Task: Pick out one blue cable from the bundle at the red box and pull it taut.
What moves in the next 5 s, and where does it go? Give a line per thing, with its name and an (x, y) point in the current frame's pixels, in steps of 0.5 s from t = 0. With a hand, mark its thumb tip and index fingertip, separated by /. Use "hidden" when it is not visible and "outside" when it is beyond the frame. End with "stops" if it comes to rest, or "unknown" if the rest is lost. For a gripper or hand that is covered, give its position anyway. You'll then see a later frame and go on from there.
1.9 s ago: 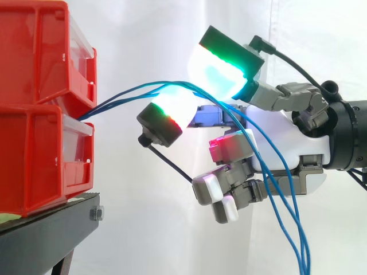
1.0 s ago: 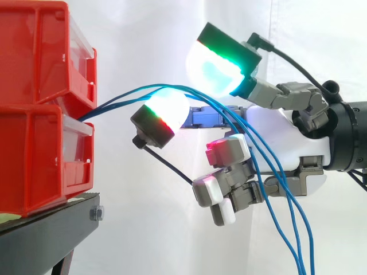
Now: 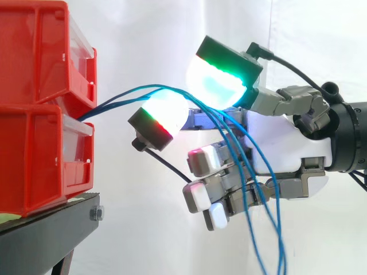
blue cable with tag: (218, 111) (212, 113) (221, 115) (222, 114) (222, 114) (224, 114) (222, 115) (219, 117) (218, 118) (223, 116) (225, 116)
blue cable: (206, 111) (201, 114) (209, 117) (211, 116) (212, 116) (214, 115) (213, 115) (210, 116) (209, 117) (215, 115) (216, 113)
blue cable: (215, 115) (208, 123) (217, 125) (223, 119) (226, 116) (228, 116) (226, 118) (221, 121) (218, 124) (224, 120) (225, 119)
five-fingered robot hand: (202, 92)/(174, 102) (203, 101)/(177, 105) (208, 100)/(182, 105) (211, 94)/(181, 104) (203, 81)/(180, 104) (196, 80)/(182, 104) (198, 87)/(185, 106) (202, 93)/(188, 109) (206, 97)/(190, 111) (209, 92)/(190, 107) (223, 101)/(197, 108)

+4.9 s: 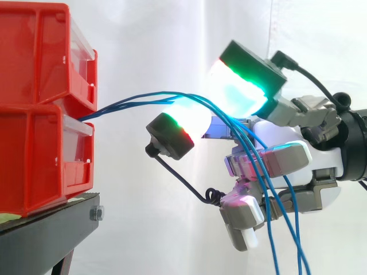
blue cable with tag: (225, 116) (225, 117) (221, 115) (222, 127) (232, 123) (242, 112) (241, 110) (240, 110) (241, 105) (242, 106) (242, 110)
blue cable: (216, 113) (216, 115) (212, 111) (213, 123) (224, 122) (224, 127) (209, 147) (186, 167) (159, 178) (153, 181) (149, 181)
blue cable: (225, 119) (228, 120) (220, 117) (218, 127) (236, 123) (254, 113) (251, 109) (245, 107) (245, 104) (251, 107) (254, 111)
five-fingered robot hand: (222, 101)/(197, 108) (225, 102)/(195, 109) (216, 99)/(197, 108) (227, 115)/(205, 124) (248, 116)/(214, 119) (247, 91)/(226, 110) (252, 94)/(231, 110) (254, 100)/(232, 110) (248, 94)/(230, 106) (241, 91)/(230, 107) (244, 97)/(232, 111)

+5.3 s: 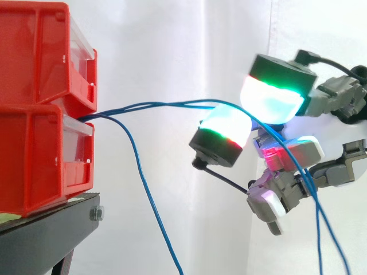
blue cable with tag: (240, 113) (246, 114) (252, 114) (257, 113) (264, 108) (268, 105) (266, 106) (264, 111) (260, 111) (255, 104) (252, 118)
blue cable: (144, 181) (143, 181) (143, 182) (143, 182) (144, 181) (145, 180) (145, 181) (144, 181) (144, 181) (147, 180) (152, 180)
blue cable: (249, 115) (250, 115) (251, 116) (252, 115) (257, 109) (255, 102) (251, 101) (252, 110) (251, 117) (246, 120) (229, 132)
five-fingered robot hand: (256, 107)/(235, 116) (259, 106)/(233, 116) (262, 105)/(231, 115) (262, 103)/(231, 114) (266, 103)/(239, 109) (268, 98)/(246, 107) (256, 91)/(248, 107) (273, 108)/(249, 112) (285, 104)/(253, 112) (284, 76)/(256, 108) (272, 90)/(250, 124)

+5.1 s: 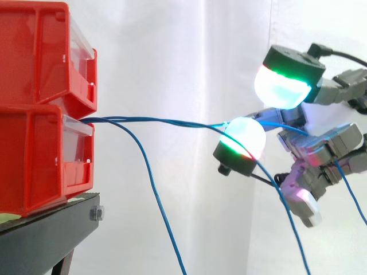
blue cable with tag: (251, 121) (252, 130) (250, 144) (246, 162) (239, 172) (228, 180) (227, 178) (231, 168) (239, 164) (243, 161) (244, 159)
blue cable: (153, 180) (147, 181) (146, 181) (152, 181) (155, 182) (160, 183) (160, 183) (153, 182) (144, 181) (137, 180) (137, 181)
blue cable: (225, 135) (216, 140) (205, 148) (195, 157) (189, 162) (184, 167) (183, 167) (185, 165) (189, 162) stops
five-fingered robot hand: (270, 94)/(249, 128) (266, 101)/(243, 135) (262, 114)/(239, 150) (254, 129)/(236, 169) (245, 139)/(230, 180) (234, 155)/(224, 193) (223, 163)/(220, 193) (222, 155)/(216, 178) (231, 152)/(225, 172) (243, 155)/(232, 171) (238, 138)/(233, 169)

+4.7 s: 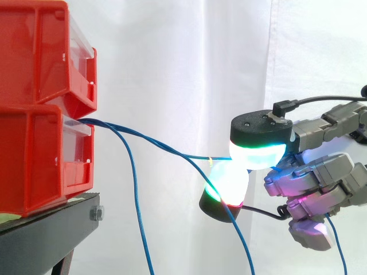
blue cable with tag: (244, 160) (244, 159) (243, 158) (241, 157) (239, 165) (239, 164) (240, 161) (239, 157) (239, 156) (236, 151) (238, 148)
blue cable: (135, 180) (138, 181) (139, 181) (145, 182) (159, 182) (164, 182) (167, 182) (168, 182) (165, 182) (161, 181) (153, 181)
blue cable: (191, 161) (192, 161) (192, 161) (193, 160) (192, 159) (194, 158) (197, 157) (198, 154) (198, 153) (202, 151) (205, 150)
five-fingered robot hand: (246, 158)/(233, 170) (233, 125)/(233, 169) (235, 148)/(233, 168) (233, 129)/(230, 166) (231, 132)/(230, 175) (231, 135)/(230, 174) (232, 139)/(229, 169) (233, 147)/(228, 164) (232, 147)/(227, 162) (231, 142)/(223, 156) (227, 127)/(222, 152)

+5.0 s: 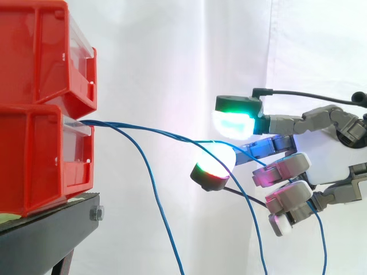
blue cable with tag: (238, 148) (239, 149) (237, 148) (238, 147) (236, 148) (233, 150) (231, 151) (229, 152) (230, 155) (233, 156) (236, 152)
blue cable: (153, 181) (152, 181) (149, 181) (147, 181) (148, 181) (147, 182) (144, 182) (140, 182) (139, 182) (138, 182) (134, 182)
blue cable: (205, 150) (206, 150) (207, 151) (207, 151) (207, 152) (204, 154) (200, 156) (196, 158) stops
five-fingered robot hand: (227, 127)/(222, 152) (228, 137)/(222, 153) (228, 135)/(222, 153) (226, 126)/(221, 151) (225, 132)/(220, 153) (227, 140)/(219, 154) (229, 142)/(217, 154) (231, 145)/(216, 155) (235, 151)/(217, 158) (236, 153)/(220, 161) (232, 145)/(221, 158)

